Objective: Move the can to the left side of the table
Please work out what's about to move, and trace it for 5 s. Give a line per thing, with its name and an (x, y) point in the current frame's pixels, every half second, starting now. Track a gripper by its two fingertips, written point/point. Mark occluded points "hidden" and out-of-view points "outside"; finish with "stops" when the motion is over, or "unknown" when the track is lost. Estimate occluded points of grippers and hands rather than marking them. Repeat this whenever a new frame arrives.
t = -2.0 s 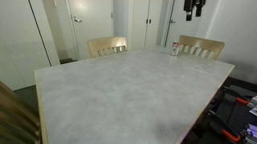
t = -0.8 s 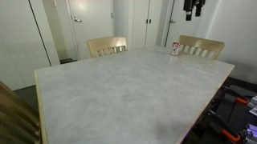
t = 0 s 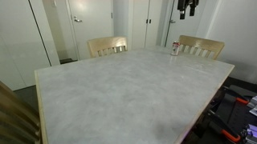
gripper: (191, 16)/(183, 19) (187, 20)/(179, 23) (187, 19)/(179, 22) (185, 20)/(177, 22) (183, 29)/(174, 29) (183, 28)/(175, 29) (180, 29)/(171, 30) (182, 32)/(173, 32) (181, 40)/(172, 39) (180, 40)/(171, 40) (183, 41)/(174, 41)

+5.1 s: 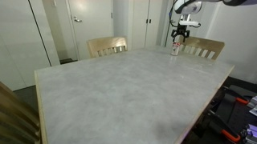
red and white can: (175, 48) (176, 48) (176, 48) (173, 48) (169, 46) (165, 44) (162, 42) (163, 43) (161, 45) (159, 49) (158, 52)
gripper: (183, 42)/(174, 42) (184, 44)/(175, 43) (181, 45)/(175, 44) (179, 44)/(173, 44) (174, 42)/(168, 42) (169, 39)/(164, 39) (167, 36)/(162, 37) (168, 36)/(163, 37) (165, 37)/(160, 39) (164, 41)/(158, 42) (162, 43)/(157, 45)

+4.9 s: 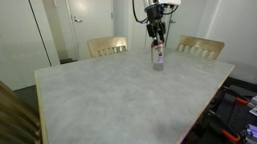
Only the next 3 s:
red and white can: (157, 52) (158, 52) (150, 54) (129, 60) (106, 72) (94, 81) (89, 81)
gripper: (162, 43)/(157, 45) (162, 43)/(157, 45) (156, 43)/(151, 45) (135, 48)/(131, 50) (112, 60)/(108, 63) (100, 68)/(96, 72) (96, 70)/(92, 75)

